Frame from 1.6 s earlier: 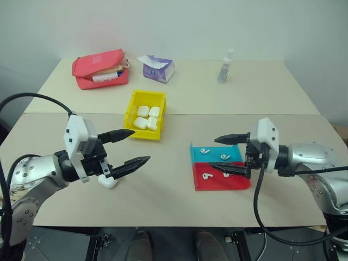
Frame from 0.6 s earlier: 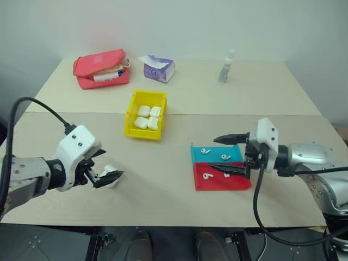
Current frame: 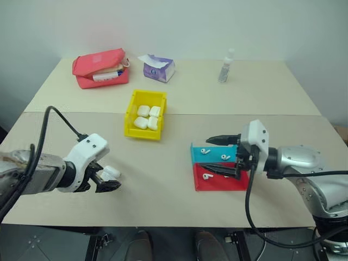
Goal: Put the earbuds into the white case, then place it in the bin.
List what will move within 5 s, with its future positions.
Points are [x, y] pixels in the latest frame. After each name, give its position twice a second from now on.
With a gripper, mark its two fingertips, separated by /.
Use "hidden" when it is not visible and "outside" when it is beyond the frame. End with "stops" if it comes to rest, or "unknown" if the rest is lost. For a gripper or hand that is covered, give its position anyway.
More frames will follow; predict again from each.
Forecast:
white earbud case: [110, 176] [110, 176] [110, 176] [111, 176] [111, 175] [112, 157] [133, 87] [180, 102] [186, 114] [185, 124] [185, 126]
white earbud: [228, 175] [228, 175] [228, 175] [228, 175] [228, 175] [229, 175] [232, 176] [229, 175] [229, 175] [233, 180] [235, 184]
left gripper: [102, 166]/[121, 184] [105, 167]/[121, 187] [107, 168]/[121, 189] [108, 170]/[119, 189] [108, 170]/[117, 187] [108, 153]/[119, 168] [135, 85]/[149, 100] [179, 97]/[192, 120] [186, 108]/[197, 135] [184, 116]/[195, 144] [184, 119]/[195, 147]
right gripper: [206, 141]/[198, 164] [202, 144]/[194, 167] [200, 147]/[190, 171] [201, 153]/[193, 179] [201, 158]/[195, 186] [202, 157]/[197, 185] [209, 149]/[206, 177] [215, 151]/[212, 177] [221, 169]/[221, 182] [227, 169]/[227, 181] [223, 170]/[222, 180]

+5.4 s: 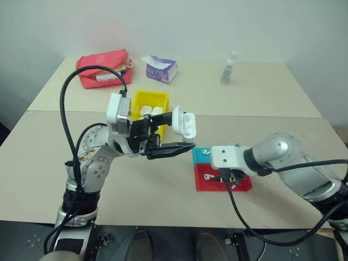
white earbud case: [185, 125] [182, 127] [185, 127] [184, 126] [179, 125] [181, 125] [185, 125] [187, 127] [186, 123] [189, 121] [187, 118]
white earbud: [209, 177] [209, 177] [209, 177] [209, 177] [207, 144] [211, 92] [191, 110] [191, 120] [189, 116] [193, 114] [191, 111]
left gripper: [185, 117]/[196, 145] [182, 120]/[193, 146] [185, 120]/[196, 147] [184, 119]/[195, 145] [179, 119]/[190, 144] [181, 118]/[190, 144] [185, 118]/[194, 144] [188, 121]/[196, 146] [186, 117]/[195, 142] [189, 114]/[199, 141] [187, 111]/[198, 137]
right gripper: [216, 170]/[213, 179] [210, 171]/[209, 180] [208, 172]/[207, 182] [208, 175]/[208, 181] [206, 142]/[204, 147] [211, 89]/[206, 95] [191, 105]/[185, 113] [192, 109]/[188, 122] [206, 102]/[198, 128] [208, 126]/[206, 146] [204, 142]/[207, 152]

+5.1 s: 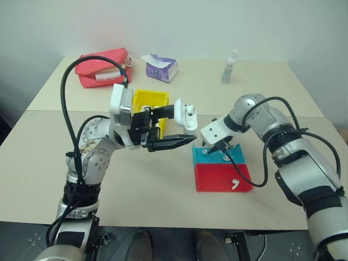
white earbud case: [187, 117] [188, 119] [184, 128] [183, 122] [183, 116] [182, 113] [188, 113] [188, 113] [187, 112] [187, 111] [193, 118]
white earbud: [190, 110] [191, 111] [188, 120] [186, 115] [186, 110] [185, 106] [190, 107] [191, 107] [190, 106] [190, 105] [196, 113]
white earbud: [207, 152] [207, 152] [205, 152] [210, 138] [217, 120] [221, 102] [197, 105] [191, 110] [190, 112] [191, 114] [197, 121]
left gripper: [187, 110]/[197, 136] [188, 113]/[198, 138] [184, 120]/[195, 147] [183, 116]/[194, 142] [183, 111]/[194, 136] [182, 109]/[192, 130] [188, 109]/[197, 130] [188, 110]/[197, 130] [187, 109]/[196, 130] [187, 108]/[196, 129] [193, 114]/[201, 135]
right gripper: [203, 145]/[208, 153] [202, 148]/[206, 155] [202, 149]/[206, 155] [209, 134]/[210, 139] [217, 115]/[215, 120] [223, 95]/[219, 98] [199, 97]/[195, 100] [193, 102]/[188, 107] [192, 103]/[186, 112] [194, 105]/[189, 118] [197, 107]/[195, 112]

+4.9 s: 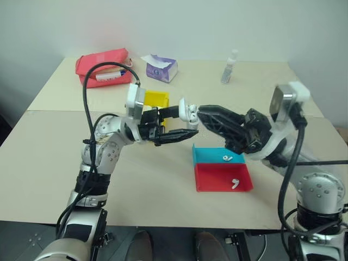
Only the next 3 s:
white earbud case: [190, 113] [205, 135] [192, 111] [196, 124] [203, 137] [191, 110] [151, 98]
white earbud: [192, 109] [208, 131] [194, 105] [198, 120] [206, 134] hidden hidden
white earbud: [194, 116] [209, 139] [198, 113] [201, 127] [207, 140] hidden hidden
left gripper: [190, 110]/[198, 131] [204, 128]/[210, 151] [191, 105]/[203, 125] [194, 117]/[204, 138] [200, 128]/[208, 151] [189, 103]/[200, 122] [145, 99]/[160, 102]
right gripper: [199, 108]/[197, 114] [188, 105]/[186, 108] [200, 135]/[199, 137] [191, 126]/[191, 128] [180, 128]/[179, 130] [199, 99]/[199, 101] [204, 116]/[203, 119]

